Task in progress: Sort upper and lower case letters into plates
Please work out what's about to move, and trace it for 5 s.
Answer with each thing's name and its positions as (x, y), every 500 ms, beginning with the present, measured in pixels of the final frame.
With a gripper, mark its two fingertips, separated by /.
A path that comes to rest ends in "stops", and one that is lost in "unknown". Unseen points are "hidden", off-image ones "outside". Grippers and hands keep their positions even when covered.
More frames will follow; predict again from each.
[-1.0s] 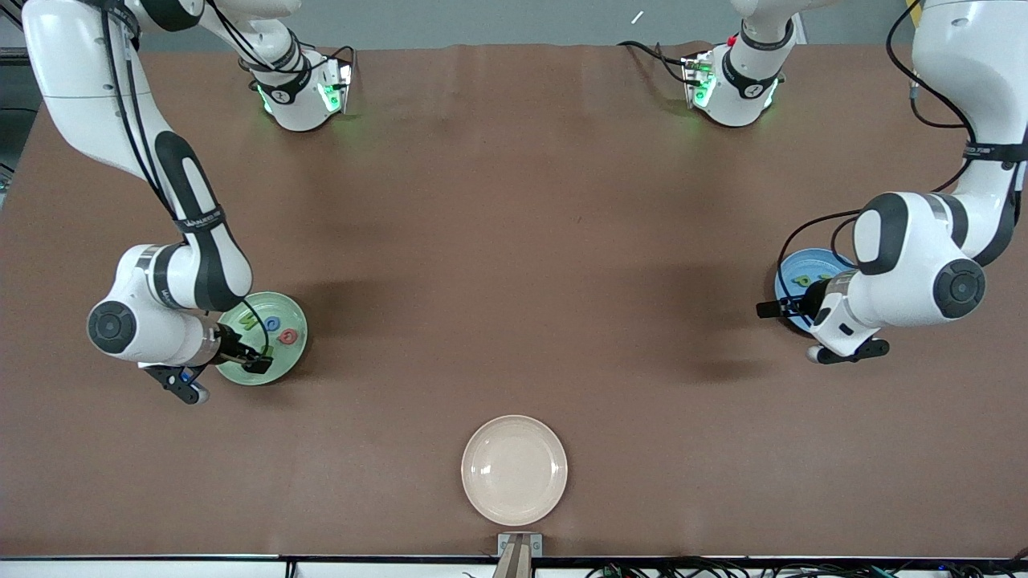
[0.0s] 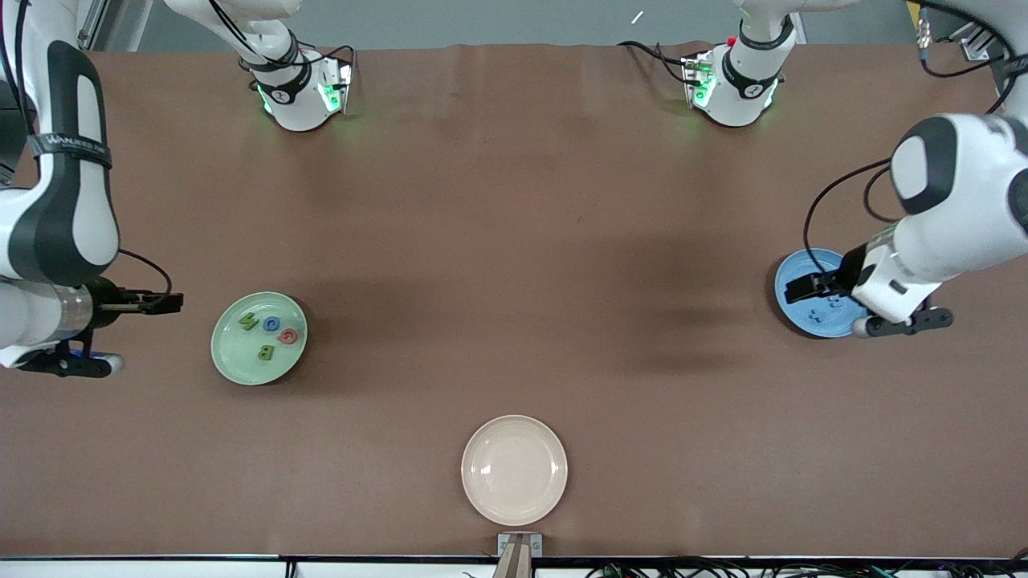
robot's left gripper: (788, 300)/(835, 293) (847, 236)/(903, 230) (896, 184)/(960, 183) (911, 185)/(980, 186) (909, 190)/(979, 191) (911, 193)/(981, 194) (916, 205)/(986, 206) stops
robot's right gripper: (128, 294)/(181, 299) (92, 300)/(149, 306) (80, 304)/(139, 309) (60, 298)/(120, 297) (54, 261)/(117, 256) (45, 221)/(110, 217) (34, 202)/(101, 197) (26, 202)/(94, 197) (16, 195)/(86, 190) (37, 196)/(103, 190) (46, 203)/(111, 197)

